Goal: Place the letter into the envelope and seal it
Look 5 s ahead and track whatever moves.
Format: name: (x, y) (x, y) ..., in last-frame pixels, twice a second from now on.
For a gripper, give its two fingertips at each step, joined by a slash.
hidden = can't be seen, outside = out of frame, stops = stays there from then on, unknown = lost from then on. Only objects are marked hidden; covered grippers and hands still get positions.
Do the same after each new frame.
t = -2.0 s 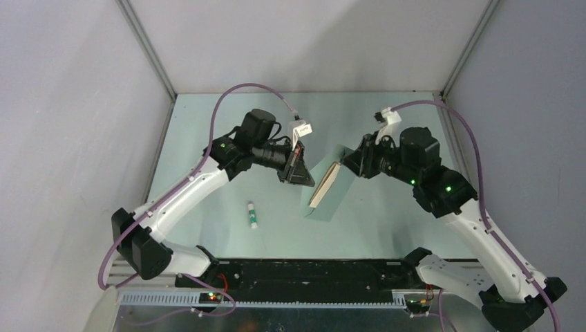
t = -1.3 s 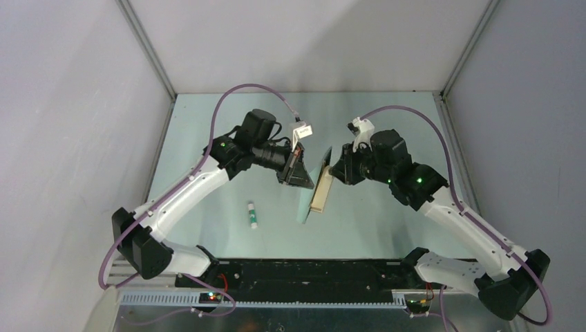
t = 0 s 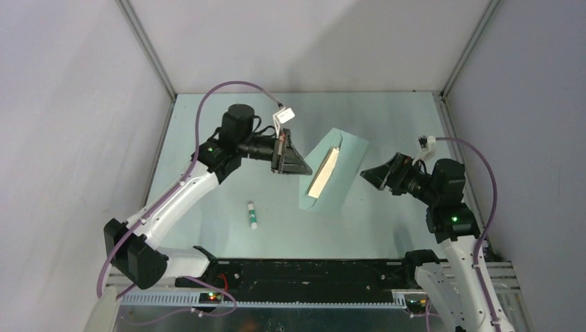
teal envelope: (333, 171) (331, 154) (328, 190) (326, 198) (323, 200) stops
folded cream letter: (324, 172) (325, 156) (326, 186) (319, 193) (313, 198) (313, 198) (314, 199) (315, 199) stops
robot's left gripper: (313, 172)/(313, 172) (313, 157)/(313, 157) (320, 182)/(320, 182) (310, 192)/(310, 192) (305, 196)/(305, 196) (305, 196)/(305, 196) (306, 197)/(306, 197) (306, 198)/(306, 198) stops
robot's right gripper: (361, 172)/(375, 175) (350, 167)/(352, 166) (344, 165)/(344, 165) (331, 177)/(331, 177) (312, 190)/(312, 190) (307, 193)/(307, 193) (305, 187)/(305, 187) (311, 190)/(311, 190) (316, 190)/(316, 190) (309, 194)/(309, 194) (306, 199)/(306, 199)

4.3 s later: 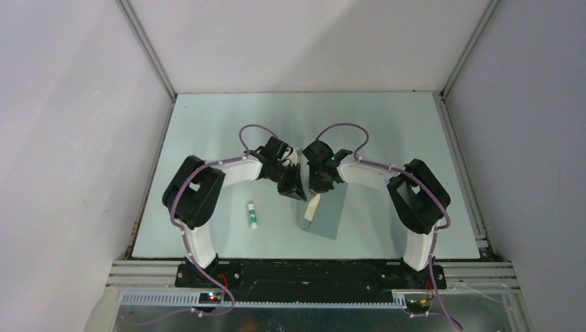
robot's right gripper: (313, 192)/(313, 192) (305, 198)/(305, 198) (311, 202)/(311, 202) (308, 200)/(308, 200) (305, 213)/(305, 213) (309, 213)/(309, 213) (307, 204)/(307, 204) (313, 188)/(313, 188) (311, 186)/(311, 186) (316, 188)/(316, 188) (315, 169)/(317, 169)

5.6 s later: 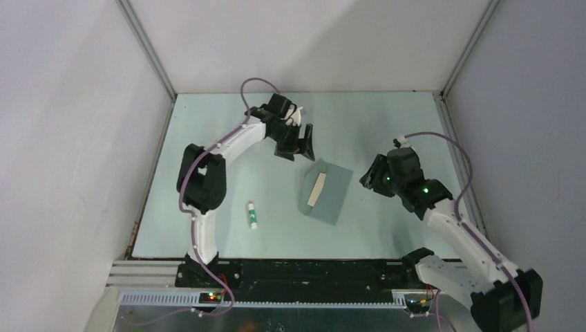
green and white glue stick: (252, 216) (252, 216) (252, 216) (265, 204) (281, 187) (296, 167) stops
small white glue cap: (250, 205) (250, 205) (250, 205) (264, 194) (282, 176) (297, 154) (301, 153) (301, 154) (301, 154) (301, 154) hidden
robot's left gripper: (295, 160)/(314, 160) (231, 185)/(256, 179) (243, 209)/(257, 205) (260, 207)/(262, 207) (288, 165)/(289, 165) (300, 155)/(301, 155) (302, 155)/(302, 155) (300, 156)/(305, 156) (303, 160)/(309, 160) (306, 158)/(308, 158) (306, 156)/(308, 156)
robot's right gripper: (361, 180)/(372, 184) (357, 189)/(373, 194) (342, 193)/(358, 196) (341, 193)/(357, 196) (316, 194)/(328, 193) (295, 185)/(303, 180) (292, 179)/(296, 175) stops

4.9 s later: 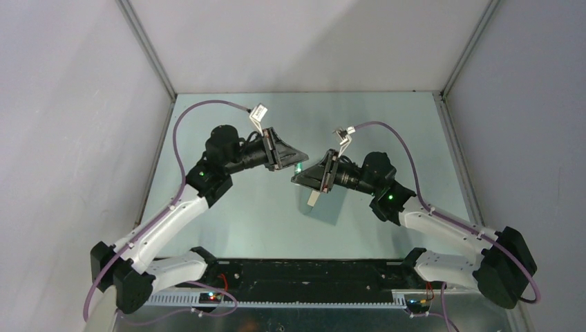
green and white glue stick: (299, 168) (299, 169) (298, 169) (297, 184) (308, 188) (323, 186) stops
robot's left gripper: (306, 157)/(308, 157) (305, 157)/(308, 156) (304, 156)/(306, 156) (290, 139)/(292, 139) (271, 135)/(275, 134) (249, 156)/(253, 154) (251, 160)/(255, 158) (258, 159)/(263, 158) (256, 163)/(266, 160) (253, 159)/(266, 155) (253, 147)/(267, 144)
robot's right gripper: (292, 178)/(293, 177) (292, 179)/(294, 178) (292, 179)/(294, 178) (292, 196)/(294, 195) (306, 196)/(308, 195) (318, 195)/(320, 194) stops

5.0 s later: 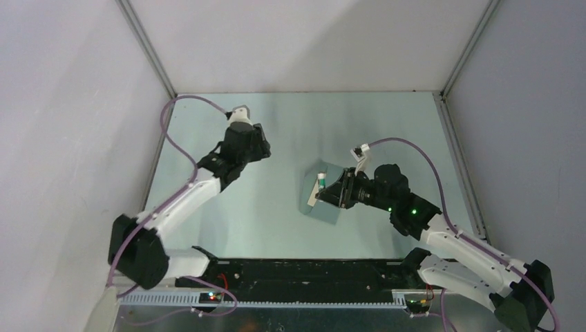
green and white glue stick: (321, 186) (310, 182) (309, 181) (309, 180) (310, 179) (311, 179) (311, 179) (308, 176) (301, 167) (297, 157) (300, 158)
small white glue cap: hidden (265, 126) (266, 116) (268, 106) (269, 97) (271, 91) stops
robot's left gripper: (255, 148)/(268, 145) (287, 163)/(298, 165) (306, 174)/(313, 178) (311, 175)/(316, 177) (313, 177)/(316, 178) (314, 177)/(316, 178) (315, 177)/(316, 178) (313, 176)/(314, 176) (300, 161)/(301, 161) (301, 151)/(302, 151) (304, 153)/(304, 153)
robot's right gripper: (317, 195)/(319, 194) (306, 191)/(308, 190) (304, 189)/(306, 189) (303, 189)/(305, 188) (304, 188)/(306, 188) (305, 187)/(307, 186) (306, 186)/(307, 186) (304, 187)/(309, 186) (313, 185)/(322, 182) (300, 184)/(305, 180) (304, 177)/(301, 173)

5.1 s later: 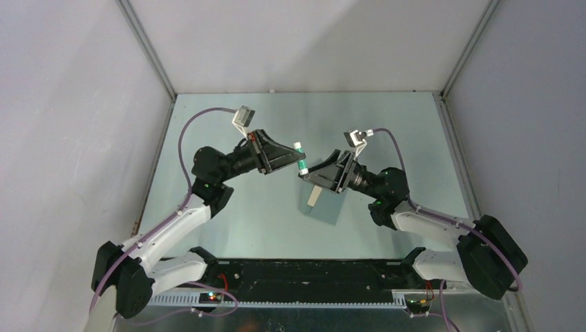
green and white glue stick: (300, 159) (300, 159) (300, 159) (300, 160) (299, 162) (297, 163) (295, 156) (292, 153) stops
robot's left gripper: (304, 154)/(304, 154) (304, 153)/(303, 154) (304, 154)/(303, 154) (304, 154)/(303, 155) (302, 158)/(302, 159) (302, 158)/(302, 159) (300, 154)/(300, 154) (294, 147)/(294, 147) stops
robot's right gripper: (303, 176)/(299, 173) (305, 176)/(301, 174) (300, 172)/(296, 171) (298, 172)/(296, 171) (295, 175)/(295, 174) (290, 176)/(294, 174) (300, 173)/(311, 165) (298, 175)/(293, 172) (298, 172)/(291, 170) (292, 169)/(286, 168) (289, 165)/(286, 164)

